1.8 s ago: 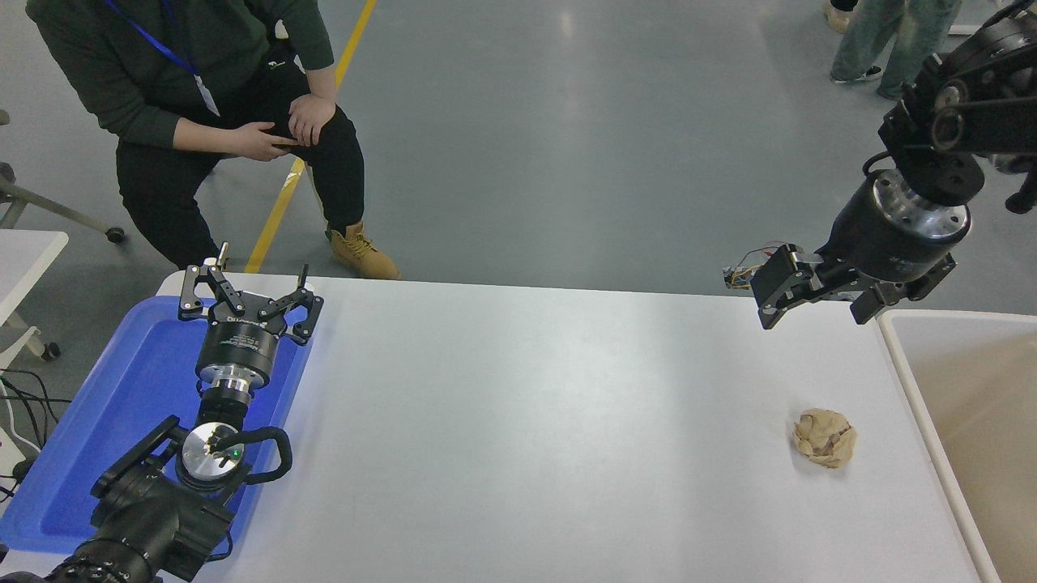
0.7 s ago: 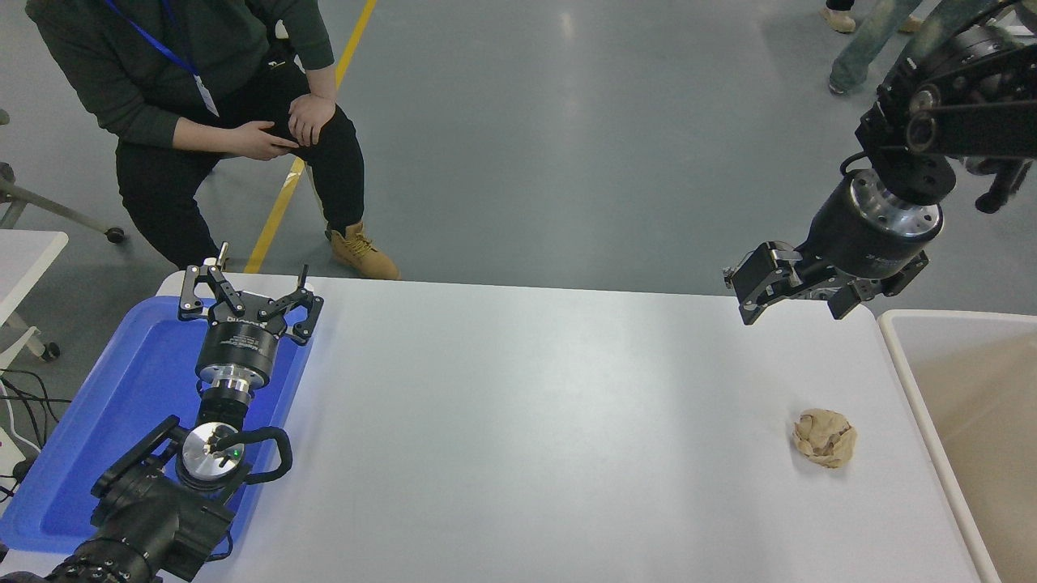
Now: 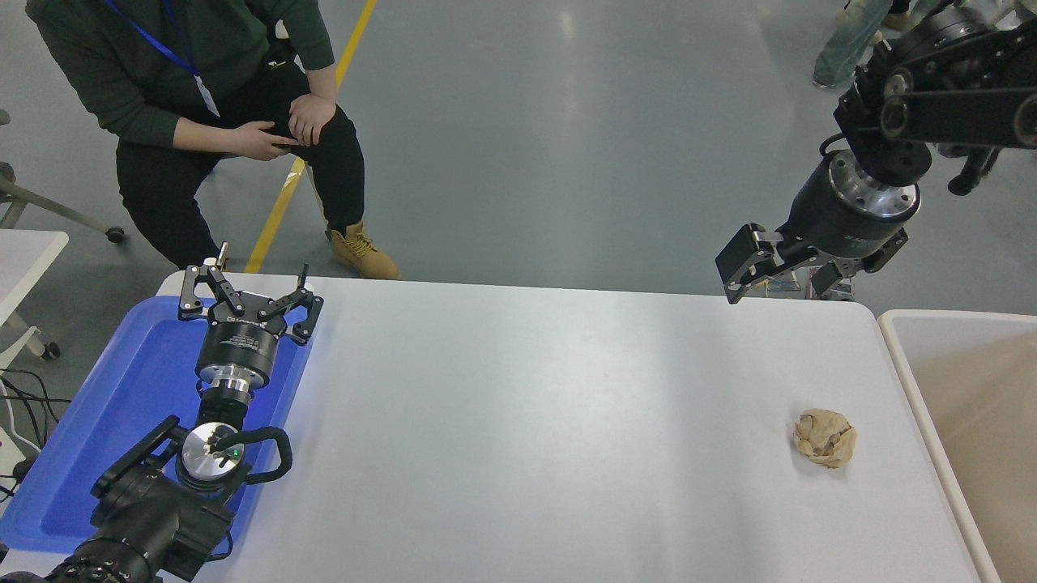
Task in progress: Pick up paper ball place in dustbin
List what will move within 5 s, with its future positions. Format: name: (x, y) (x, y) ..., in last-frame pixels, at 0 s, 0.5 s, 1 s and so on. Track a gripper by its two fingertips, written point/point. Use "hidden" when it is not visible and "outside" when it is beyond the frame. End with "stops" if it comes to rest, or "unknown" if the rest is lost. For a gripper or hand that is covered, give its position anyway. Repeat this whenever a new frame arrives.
crumpled brown paper ball: (825, 437) (825, 437) (825, 437) (825, 437) (825, 437) (825, 437) (825, 437) (825, 437) (835, 446) (840, 449) (848, 429)
robot's right gripper: (736, 293)/(817, 286) (741, 249)/(820, 246) (773, 235)/(851, 236) (808, 281)/(881, 280) (829, 331)/(900, 332) (834, 376)/(903, 384) (828, 388)/(896, 397) (819, 406)/(887, 417) (818, 427)/(885, 439) (840, 444)/(840, 444) (844, 421)/(844, 421)

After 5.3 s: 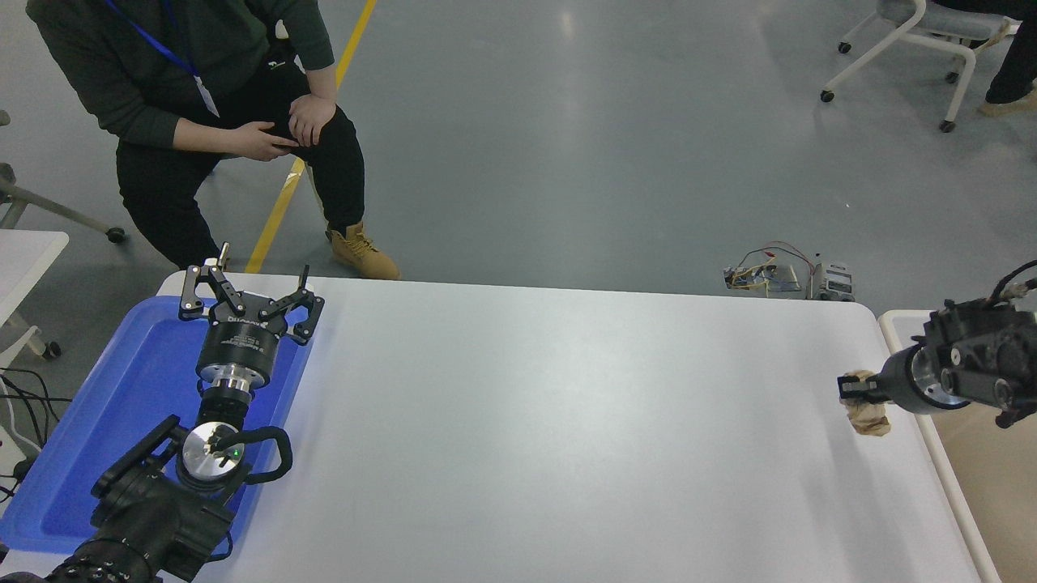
crumpled brown paper ball: (867, 405) (924, 317) (974, 276) (1024, 274) hidden hidden hidden hidden hidden hidden hidden
robot's right gripper: (868, 387)/(868, 387) (909, 310)/(909, 310) (972, 257)/(972, 257) (1029, 258)/(1029, 258) outside outside outside (1024, 406)/outside (1020, 407)/outside (1024, 308)/outside (972, 123)/(1011, 175)

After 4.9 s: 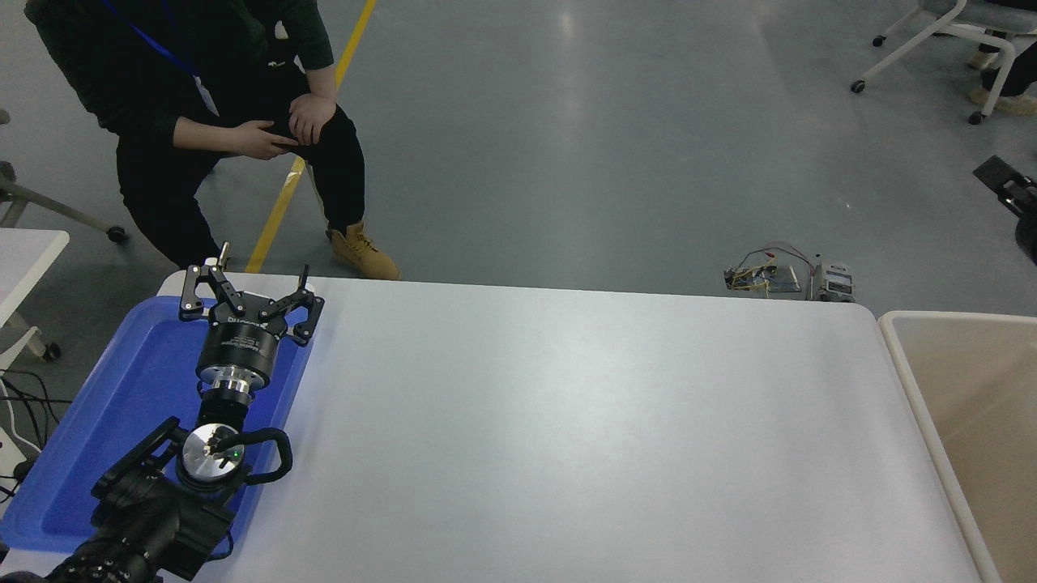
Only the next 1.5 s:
robot's right gripper: (987, 155)/(1035, 202) (989, 6)/(978, 83) outside/(935, 41) (955, 67)/(886, 127)

